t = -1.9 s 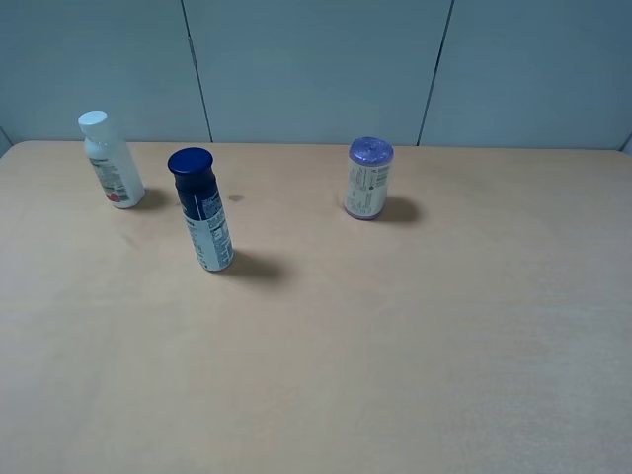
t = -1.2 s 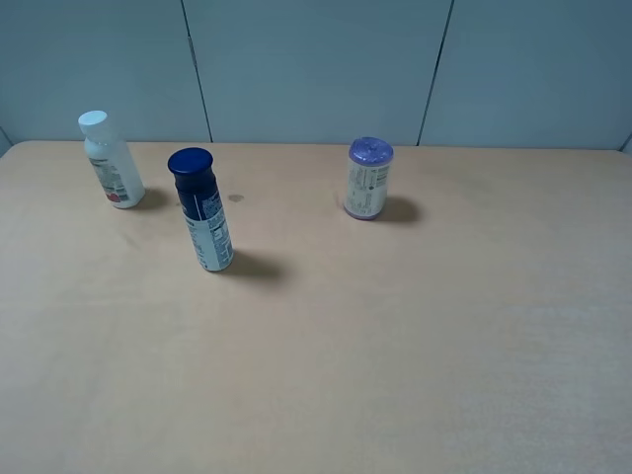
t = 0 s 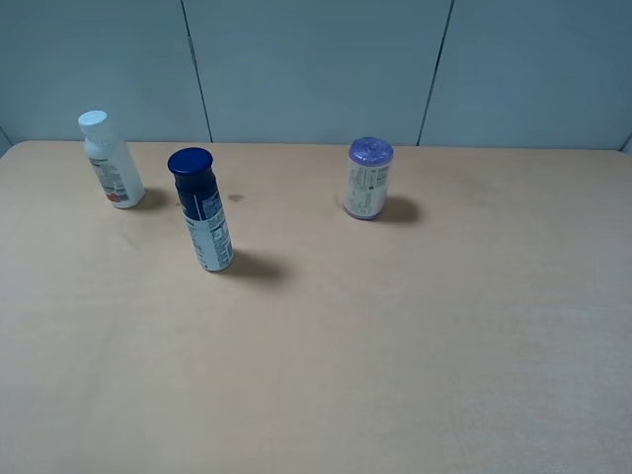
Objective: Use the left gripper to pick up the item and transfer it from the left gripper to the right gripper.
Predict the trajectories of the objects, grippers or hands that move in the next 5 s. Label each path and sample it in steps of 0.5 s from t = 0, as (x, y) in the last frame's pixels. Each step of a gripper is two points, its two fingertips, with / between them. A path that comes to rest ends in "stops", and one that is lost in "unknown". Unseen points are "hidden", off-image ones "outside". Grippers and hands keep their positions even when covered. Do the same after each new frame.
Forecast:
blue and white bottle with dark blue cap: (202, 210) (202, 210) (202, 210) (202, 210) (202, 210) (202, 210) (202, 210) (201, 208) (202, 192) (233, 173) (290, 167)
left gripper: outside outside (72, 130)/(160, 151) (102, 146)/(185, 168) (151, 172)/(226, 195) (166, 189)/(235, 214) (173, 196)/(214, 212) (171, 195)/(210, 210) (170, 176)/(209, 188) (197, 155)/(238, 159) (248, 152)/(291, 144)

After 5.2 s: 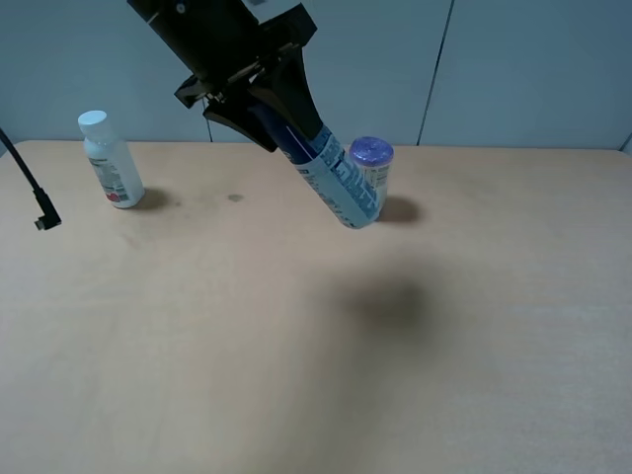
blue and white bottle with dark blue cap: (318, 164) (352, 204) (375, 208) (378, 203) (381, 198) (383, 195) (383, 195) (382, 195) (382, 198) stops
left gripper: (273, 151)/(316, 136) (303, 195)/(344, 173) (323, 202)/(360, 175) (326, 199)/(364, 170) (330, 195)/(367, 165) (332, 194)/(368, 162) (332, 194)/(368, 162) (332, 194)/(369, 162) (332, 197)/(369, 164) (328, 198)/(379, 149) (324, 199)/(389, 133)
right gripper: outside outside outside outside outside (444, 237)/(501, 157) (399, 245)/(451, 166) (366, 248)/(410, 176) (376, 234)/(404, 191) (378, 240)/(407, 195) (380, 246)/(410, 199)

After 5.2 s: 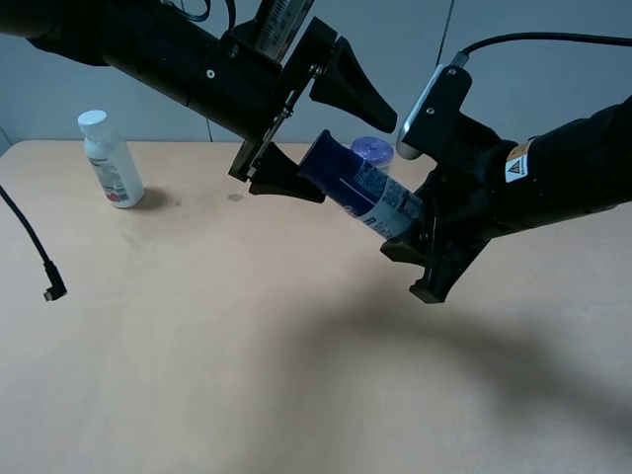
blue and white bottle with dark blue cap: (382, 201) (382, 201) (381, 201) (381, 201) (381, 201) (380, 200) (382, 201) (388, 209) (423, 211) (477, 202) (510, 207)
left gripper: (323, 199)/(393, 127) (276, 164)/(344, 93) (229, 128)/(294, 59) outside outside outside outside outside outside outside outside
right gripper: (381, 249)/(412, 200) (381, 249)/(412, 200) (380, 249)/(412, 200) (380, 249)/(411, 200) (379, 249)/(411, 200) (378, 249)/(411, 200) (378, 248)/(411, 202) (380, 255)/(417, 214) (409, 256)/(449, 222) (456, 244)/(500, 219) (485, 247)/(531, 227)

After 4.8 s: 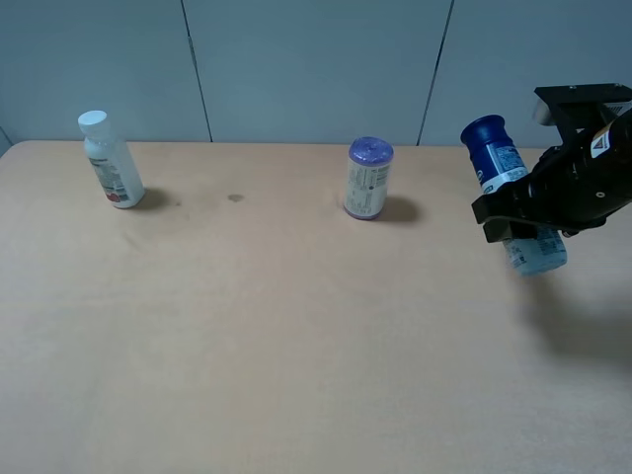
blue and white bottle with dark blue cap: (515, 196) (499, 231) (486, 260) (480, 270) (478, 275) stops
right gripper: (488, 237)/(535, 217) (479, 267)/(523, 248) (471, 293)/(512, 274) (463, 300)/(508, 282) (449, 296)/(515, 282) (455, 273)/(524, 260) (464, 248)/(533, 235) outside outside outside outside

